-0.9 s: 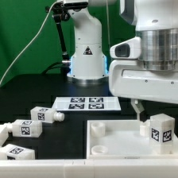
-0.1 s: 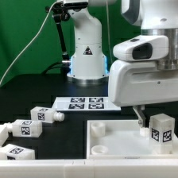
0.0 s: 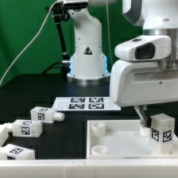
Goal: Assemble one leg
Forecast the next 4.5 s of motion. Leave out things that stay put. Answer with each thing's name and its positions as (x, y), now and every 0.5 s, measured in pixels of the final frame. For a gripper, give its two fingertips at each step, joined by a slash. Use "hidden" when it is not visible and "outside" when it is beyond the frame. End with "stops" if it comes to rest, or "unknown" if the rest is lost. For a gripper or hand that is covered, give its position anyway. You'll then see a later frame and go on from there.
gripper: (151, 126)/outside (158, 125)/(172, 123) (157, 124)/(173, 125) (156, 123)/(170, 127) (154, 122)/(169, 128) (148, 120)/outside (144, 123)/outside (143, 125)/outside (153, 124)/(168, 123) (155, 123)/(172, 124)

